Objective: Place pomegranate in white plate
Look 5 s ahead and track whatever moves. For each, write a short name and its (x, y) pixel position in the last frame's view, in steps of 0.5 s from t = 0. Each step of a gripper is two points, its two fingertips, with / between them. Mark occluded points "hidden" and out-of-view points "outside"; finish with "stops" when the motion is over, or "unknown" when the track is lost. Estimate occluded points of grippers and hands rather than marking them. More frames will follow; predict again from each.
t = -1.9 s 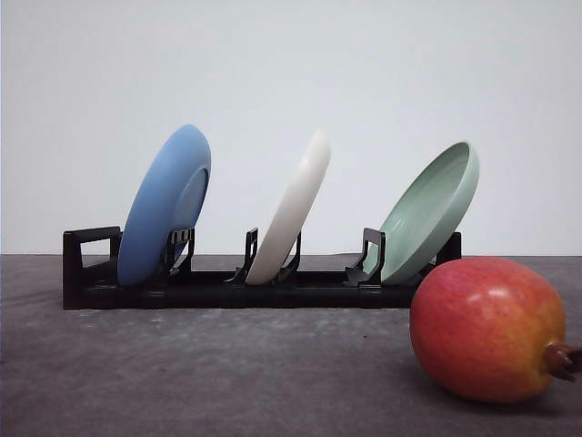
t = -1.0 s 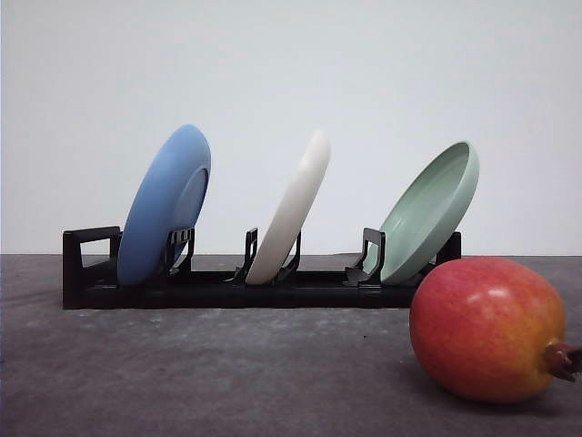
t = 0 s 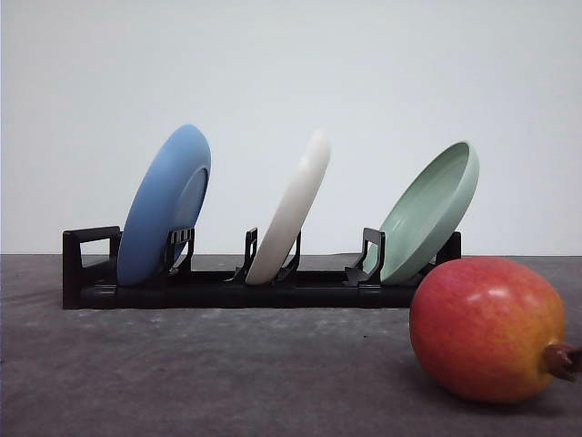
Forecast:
white plate: (288, 208) (288, 208) (288, 208) (288, 208) (288, 207) (287, 207) (284, 187) (285, 131) (196, 71) (165, 116) (178, 244)
robot's left gripper: outside outside/(15, 47) (106, 45)/(133, 19) (246, 99)/(279, 92) (312, 168)/(342, 170) (318, 191)/(330, 193) (322, 190)/(322, 190) (317, 84)/(317, 84) outside (108, 58)/(108, 58) (162, 261)/(161, 262)
robot's right gripper: outside outside outside (580, 49)/outside stops

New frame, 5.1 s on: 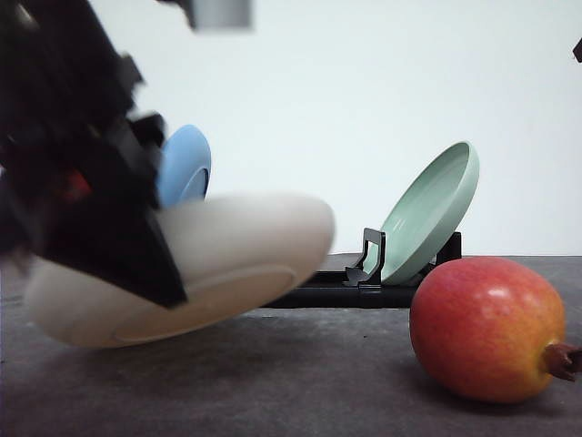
white plate: (180, 269) (184, 318) (186, 357) stops
red pomegranate: (489, 330) (489, 330) (489, 330) (489, 330) (489, 330) (489, 330) (491, 330) (474, 304) (354, 216) (259, 277) (226, 301)
robot's left gripper: (177, 292)/(177, 295) (158, 358)/(136, 419) (142, 212)/(160, 205) (0, 126)/(35, 118) outside outside stops
robot's right gripper: (580, 49)/outside (580, 49)/outside (580, 49)/outside (580, 60)/outside (554, 115)/outside (473, 229)/(565, 263) (419, 318)/(515, 337) (437, 342)/(520, 358) (270, 235)/(340, 254) (159, 314)/(233, 320) (150, 331)/(240, 335)

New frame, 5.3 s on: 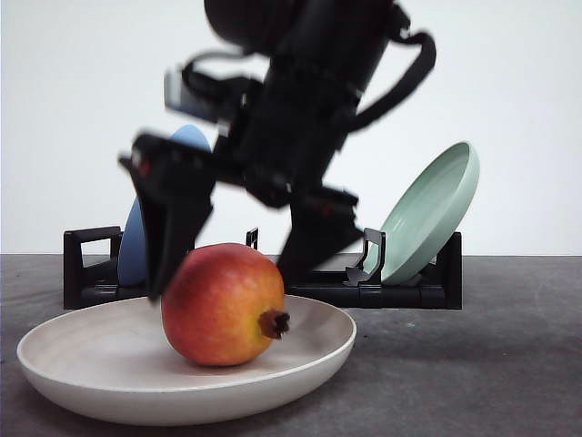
robot's right gripper: (147, 319)/(244, 325) (207, 173)/(286, 203) (406, 149)/(474, 184) (501, 131)/(568, 161) (535, 146)/(536, 147) (535, 146)/(536, 147) (535, 146)/(536, 147) (535, 146)/(536, 147) (535, 146)/(536, 147) (570, 112)/(572, 113) outside

